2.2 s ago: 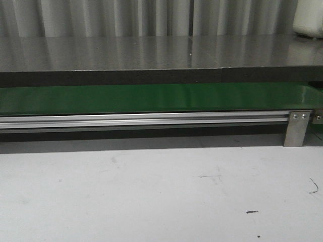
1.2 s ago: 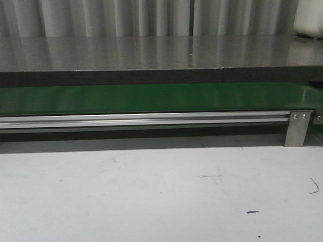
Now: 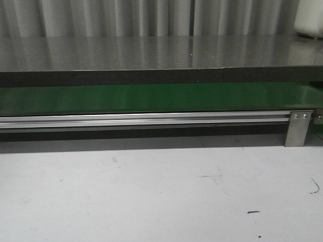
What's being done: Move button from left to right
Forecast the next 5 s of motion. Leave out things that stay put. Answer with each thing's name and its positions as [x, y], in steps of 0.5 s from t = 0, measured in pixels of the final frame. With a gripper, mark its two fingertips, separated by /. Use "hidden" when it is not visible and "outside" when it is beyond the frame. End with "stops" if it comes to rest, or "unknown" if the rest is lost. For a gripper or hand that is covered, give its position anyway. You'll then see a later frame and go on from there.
black push button with orange cap: hidden hidden hidden [12, 95] [32, 95] [56, 94] [80, 94] [103, 93] [127, 93] [150, 93] [173, 92]

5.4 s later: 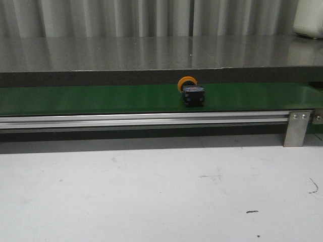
black push button with orange cap: [191, 92] [215, 91] [238, 91] [259, 90] [277, 89] [273, 83] hidden hidden hidden hidden hidden
black robot gripper: outside outside [273, 59]/[318, 57] [259, 76]/[298, 76] [260, 92]/[290, 90] [262, 86]/[284, 83] outside outside outside outside outside

